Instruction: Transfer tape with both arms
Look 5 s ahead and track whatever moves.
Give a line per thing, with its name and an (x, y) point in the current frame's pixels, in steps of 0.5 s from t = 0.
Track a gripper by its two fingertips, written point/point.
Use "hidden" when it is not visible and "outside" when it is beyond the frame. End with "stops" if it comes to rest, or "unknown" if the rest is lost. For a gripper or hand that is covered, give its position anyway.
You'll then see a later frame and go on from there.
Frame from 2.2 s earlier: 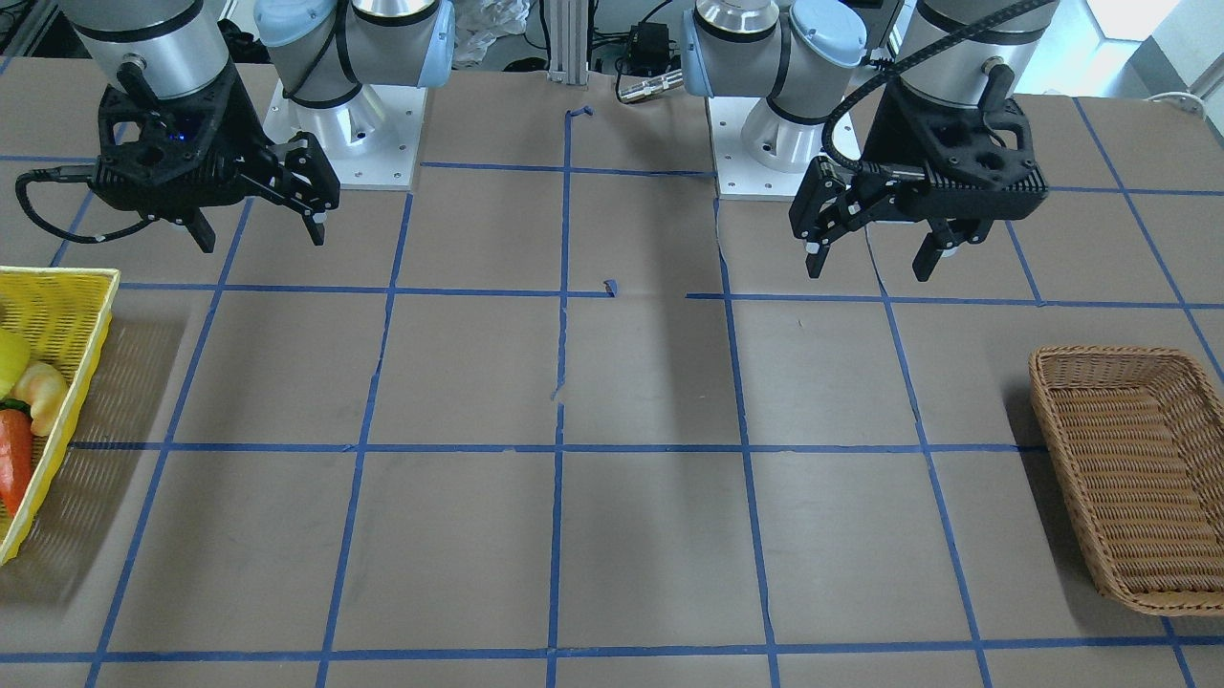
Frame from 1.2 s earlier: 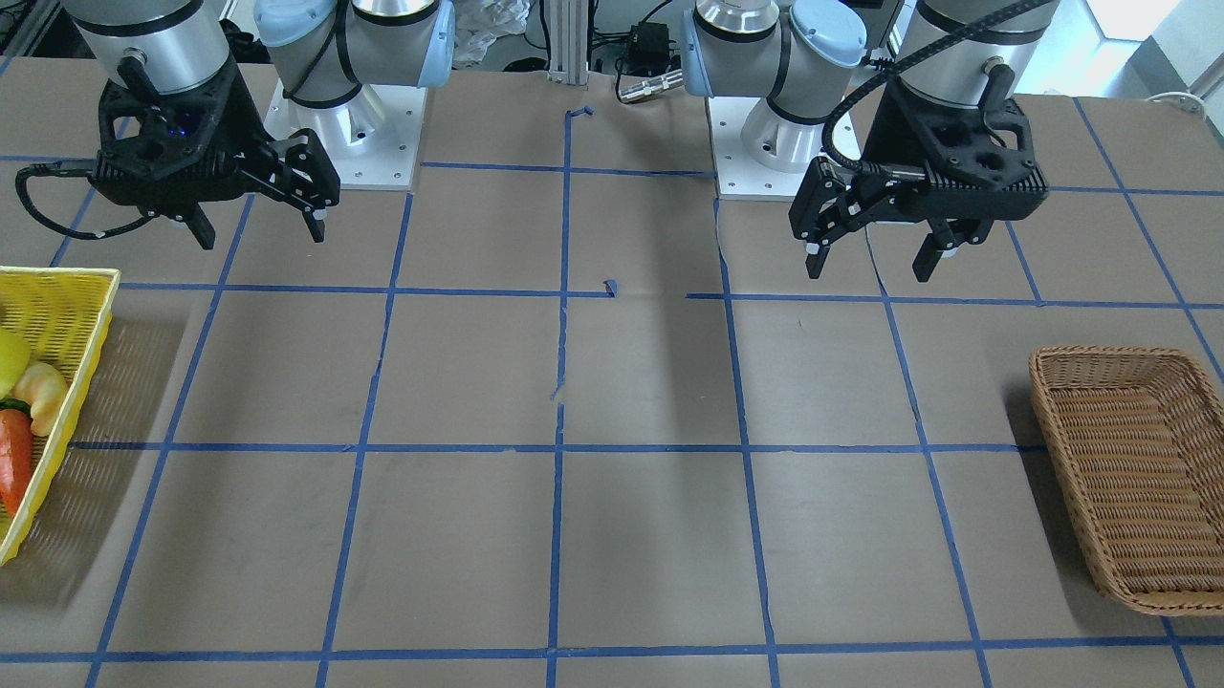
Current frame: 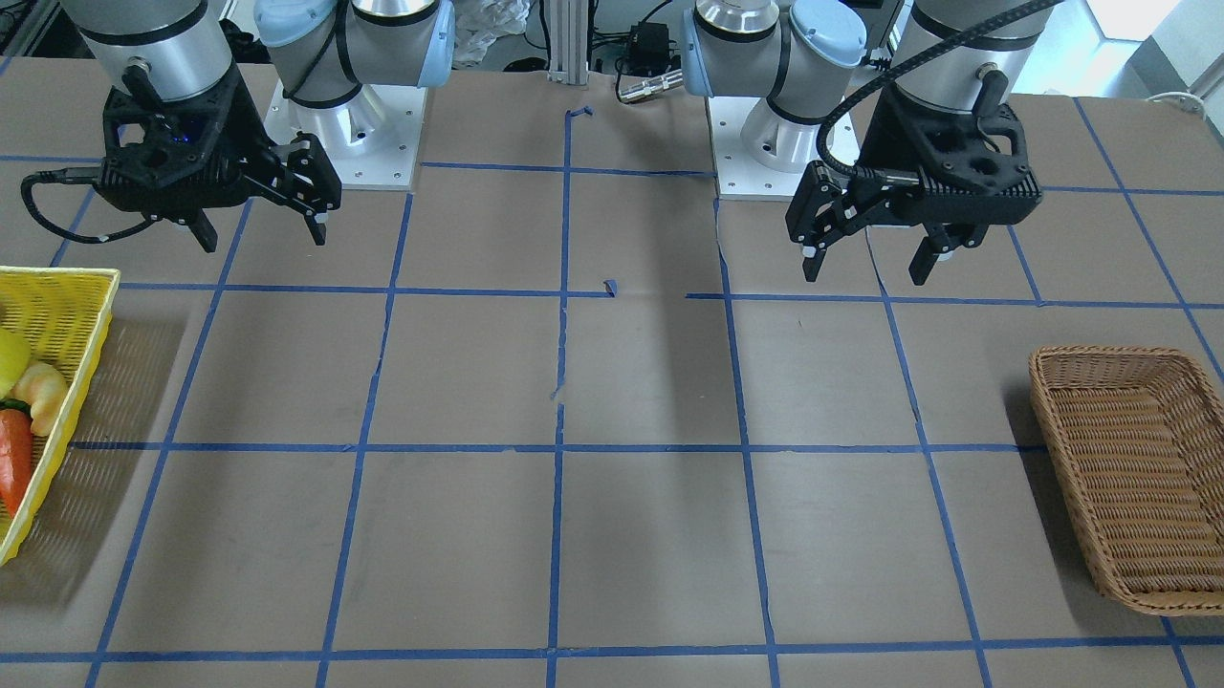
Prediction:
robot's right gripper: (318, 240)/(218, 246) (316, 241)/(215, 247) (317, 241)/(216, 247) (311, 244)/(210, 251) (182, 264)/(82, 259) (41, 265)/outside outside outside outside (16, 351)/outside outside

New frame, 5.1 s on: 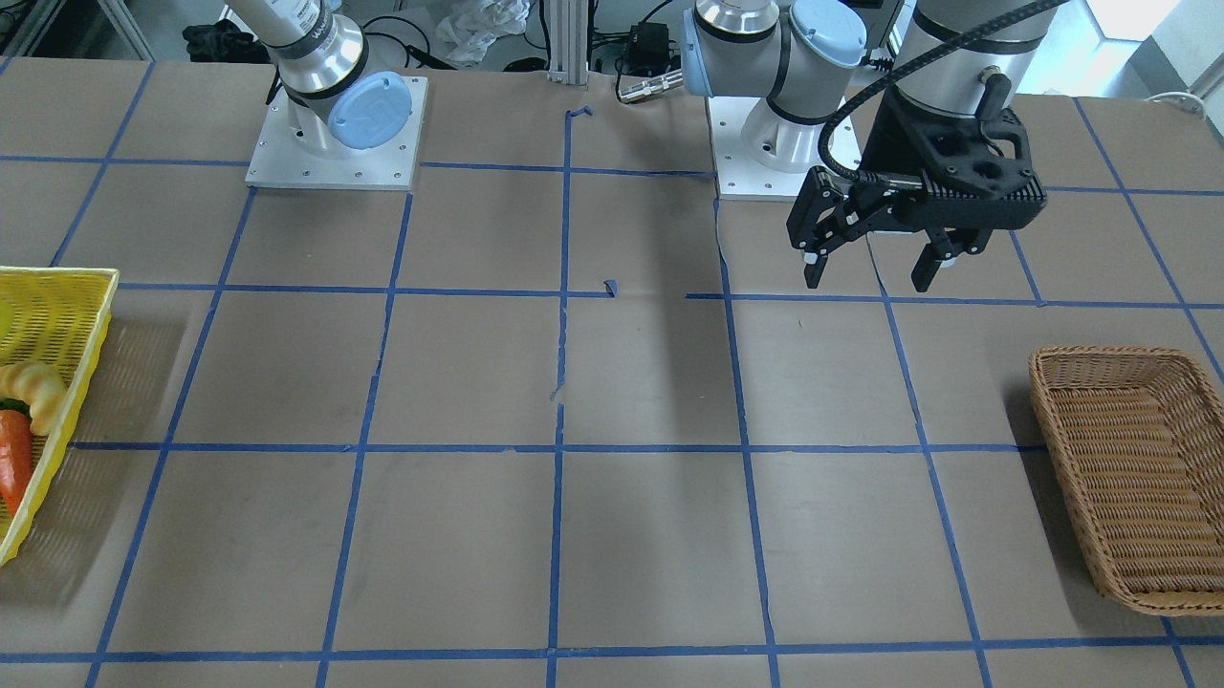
yellow tape roll: hidden hidden (237, 405) (387, 424) (522, 441) (553, 440) (560, 440) stops
robot's left gripper: (911, 285)/(813, 282) (912, 285)/(814, 283) (914, 285)/(817, 282) (915, 284)/(817, 281) (916, 282)/(819, 279) (916, 281)/(819, 278) (909, 277)/(812, 274) (869, 305)/(776, 302) (723, 359)/(641, 357) (634, 411)/(561, 408) (624, 438)/(555, 434)
robot's right gripper: outside (6, 323)/outside (287, 394)/(268, 392) (494, 435)/(477, 431) (573, 453)/(558, 448) (602, 448)/(586, 443) (602, 451)/(531, 428) (412, 401)/(325, 384) (268, 337)/(167, 326) (261, 327)/(159, 316) (260, 325)/(157, 314)

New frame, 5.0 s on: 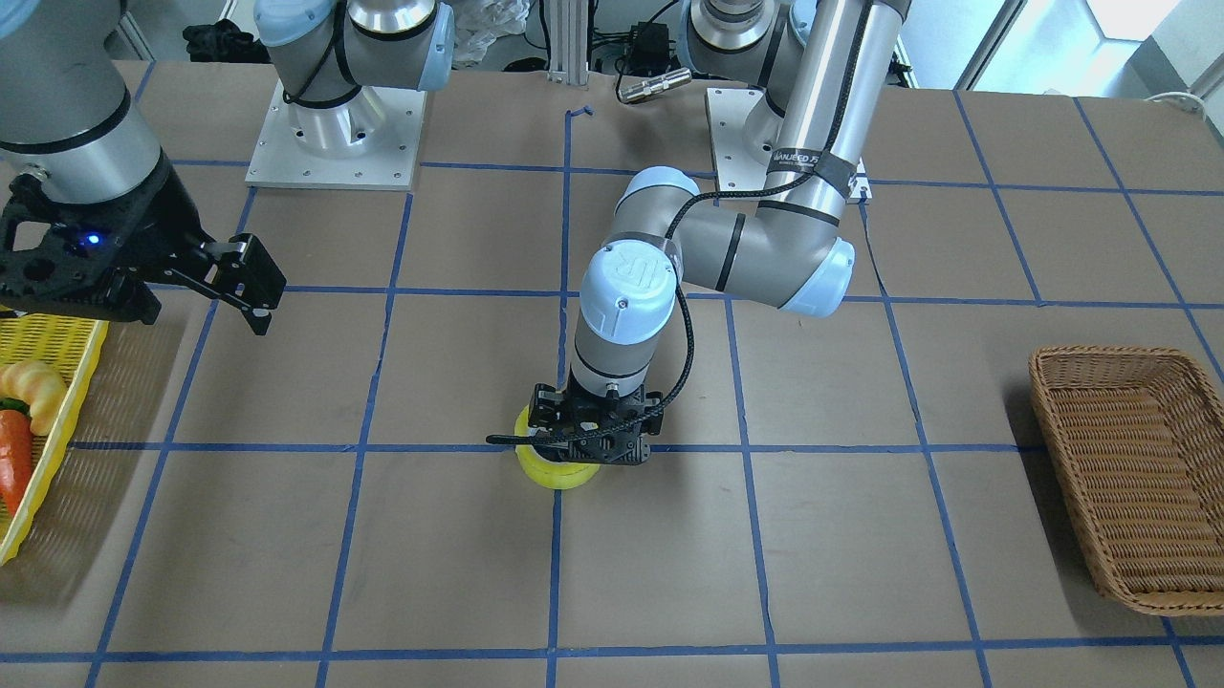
yellow tape roll: (560, 440) (619, 451) (678, 463) (756, 472) (898, 471) (1039, 471) (1152, 471) (1147, 476) stops
robot's left gripper: (624, 437)/(555, 434) (608, 443)/(574, 441) (629, 450)/(613, 450) (843, 472)/(825, 472) (1122, 462)/(1103, 459) (1213, 465)/(1195, 461) (1198, 482)/(1182, 478) (1204, 490)/(1151, 477) (1106, 408)/(1020, 398) (869, 286)/(784, 284) (863, 243)/(775, 237)
robot's right gripper: (260, 325)/(157, 315) (306, 286)/(203, 279) (329, 273)/(226, 269) (328, 251)/(226, 252) (326, 248)/(224, 251) (319, 248)/(216, 250) (309, 248)/(204, 247) (302, 248)/(197, 247) (302, 248)/(197, 247) (315, 248)/(211, 249) (329, 248)/(227, 251)

